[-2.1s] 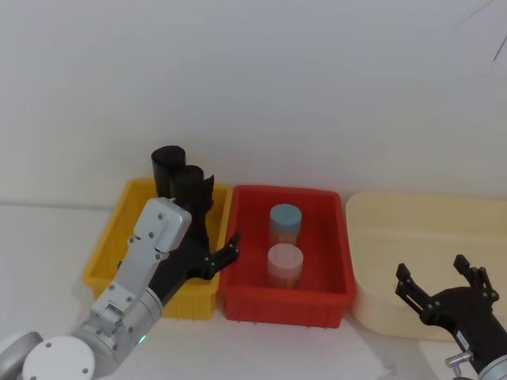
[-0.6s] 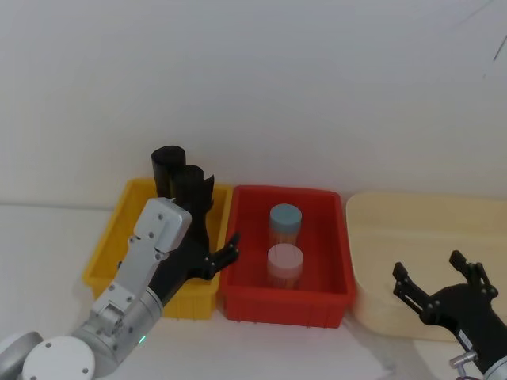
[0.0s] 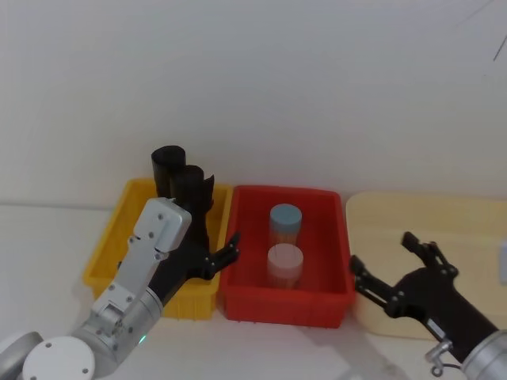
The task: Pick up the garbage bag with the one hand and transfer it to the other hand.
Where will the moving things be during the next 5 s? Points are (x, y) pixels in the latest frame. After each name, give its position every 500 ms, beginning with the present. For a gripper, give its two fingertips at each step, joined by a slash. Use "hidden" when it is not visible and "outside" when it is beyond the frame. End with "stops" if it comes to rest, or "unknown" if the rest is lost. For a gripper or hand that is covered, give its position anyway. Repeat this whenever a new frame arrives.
pink-lidded toothpick jar: (284, 269) (284, 269) (284, 269) (284, 269) (284, 269) (284, 269) (287, 265) (298, 244) (309, 222) (355, 190) (401, 193)
robot's right gripper: (350, 261)/(401, 236) (312, 261)/(359, 232) (284, 261)/(327, 229) (261, 270)/(300, 236) (257, 265)/(295, 232) (257, 262)/(295, 231) (259, 261)/(288, 237) (261, 259)/(285, 239) (278, 219)/(304, 201) (342, 155)/(372, 140) (389, 172)/(421, 158)

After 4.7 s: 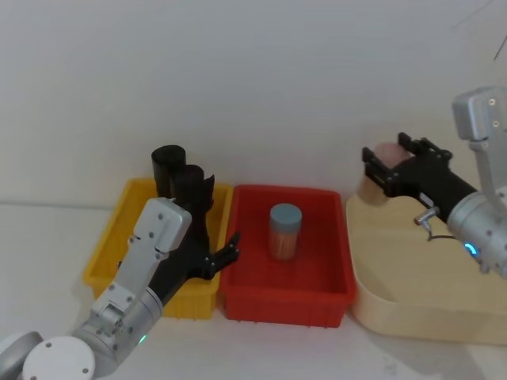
pink-lidded toothpick jar: (383, 174) (414, 206) (421, 251) (415, 253) (408, 255) (402, 256) stops
black garbage bag roll: (191, 215) (191, 215) (191, 215) (191, 215) (191, 215) (191, 215) (191, 215) (191, 214) (197, 206) (217, 170) (242, 142)
robot's left gripper: (192, 202)/(239, 231) (192, 202)/(239, 231) (192, 202)/(239, 231) (192, 202)/(239, 232) (173, 204)/(222, 228) (160, 190)/(207, 211) (174, 184)/(214, 205) (188, 186)/(210, 197) (191, 181)/(209, 190) (198, 130)/(218, 141) (246, 112)/(264, 123)
robot's right gripper: (368, 153)/(400, 139) (394, 186)/(425, 171) (394, 207)/(439, 184) (396, 212)/(441, 188) stops

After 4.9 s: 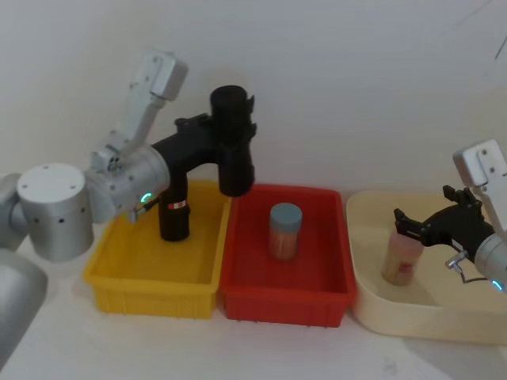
black garbage bag roll: (234, 141) (274, 145) (303, 146) (311, 143) (314, 142) (314, 142) (315, 140) (315, 137) (318, 137) (333, 140) (376, 133)
robot's left gripper: (233, 111)/(252, 122) (287, 121)/(303, 132) (309, 116)/(325, 128) (316, 114)/(332, 126) (318, 113)/(334, 125) (319, 113)/(334, 125) (319, 113)/(334, 125) (319, 113)/(334, 125) (317, 111)/(338, 127) (309, 106)/(344, 133) (309, 106)/(344, 133)
robot's right gripper: (397, 214)/(442, 190) (397, 214)/(442, 190) (396, 213)/(441, 190) (367, 201)/(411, 176) (314, 191)/(355, 164) (294, 183)/(334, 158) (295, 164)/(335, 143) (294, 154)/(324, 140) (298, 152)/(321, 141) (312, 158)/(334, 148) (356, 150)/(380, 141)

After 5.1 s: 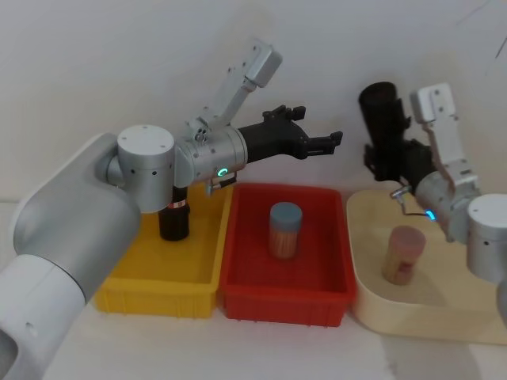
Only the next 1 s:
black garbage bag roll: (386, 131) (439, 142) (455, 165)
robot's right gripper: (367, 148)/(392, 139) (427, 158)/(454, 151) (447, 185)/(475, 176)

